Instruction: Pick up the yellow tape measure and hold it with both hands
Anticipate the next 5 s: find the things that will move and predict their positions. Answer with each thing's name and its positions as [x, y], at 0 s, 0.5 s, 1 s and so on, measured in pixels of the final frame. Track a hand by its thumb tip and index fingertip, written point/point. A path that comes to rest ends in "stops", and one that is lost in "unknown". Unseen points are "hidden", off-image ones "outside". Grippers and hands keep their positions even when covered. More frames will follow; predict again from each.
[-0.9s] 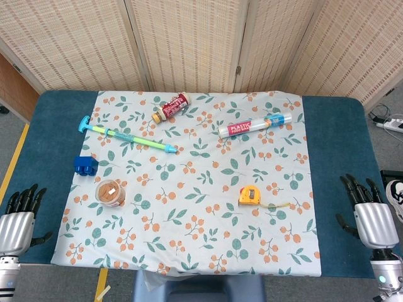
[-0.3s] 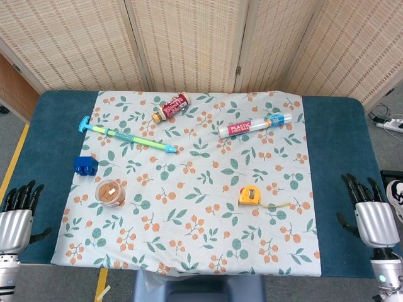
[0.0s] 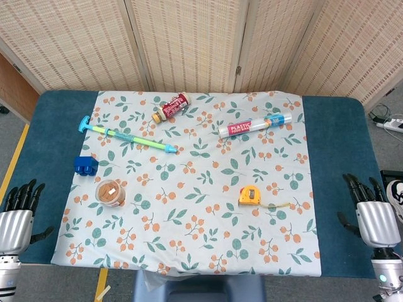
yellow tape measure: [249, 196] [249, 196] [249, 196] [249, 196] [249, 197] [239, 194] [209, 189] [180, 185] [170, 188] stops
left robot hand: [53, 228]/[45, 184] [55, 228]/[47, 184] [54, 230]/[45, 186] [53, 232]/[44, 187] [51, 233]/[43, 189] [69, 219]/[59, 175] [112, 204]/[108, 159] [154, 200]/[155, 154] [168, 201]/[173, 155] [168, 197]/[172, 153] [164, 195]/[166, 152]
right robot hand: [338, 213]/[343, 175] [316, 206]/[315, 169] [270, 204]/[261, 172] [256, 208]/[245, 181] [253, 208]/[242, 185] [241, 205]/[233, 183] [210, 200]/[205, 177] [180, 197]/[177, 173] [170, 200]/[166, 175] stops

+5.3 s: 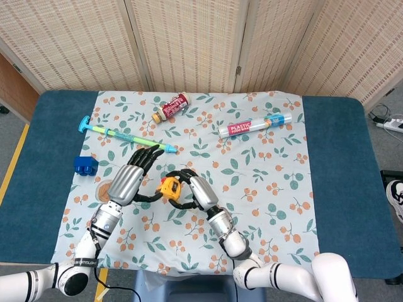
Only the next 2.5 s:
yellow tape measure: [169, 188] [170, 187] [171, 185] [171, 184] [173, 183] [176, 182]
left robot hand: [162, 194]/[164, 151] [160, 190]/[162, 152] [157, 186]/[161, 160] [156, 183]/[160, 173] [153, 181]/[155, 178] [150, 179]/[151, 176]
right robot hand: [169, 200]/[166, 176] [170, 199]/[166, 175] [170, 197]/[167, 174] [170, 196]/[168, 172] [172, 194]/[170, 171] [175, 193]/[173, 170]

